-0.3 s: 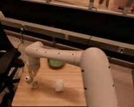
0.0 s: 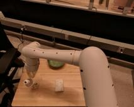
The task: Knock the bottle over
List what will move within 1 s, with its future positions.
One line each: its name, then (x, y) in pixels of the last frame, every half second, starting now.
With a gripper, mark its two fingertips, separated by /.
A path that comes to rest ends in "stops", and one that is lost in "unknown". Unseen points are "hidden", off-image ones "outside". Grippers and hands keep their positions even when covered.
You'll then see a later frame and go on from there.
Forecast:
clear plastic bottle: (31, 84) (30, 98) hidden
robot gripper: (31, 78)/(33, 78) (33, 77)/(35, 77) (33, 78)/(36, 78)

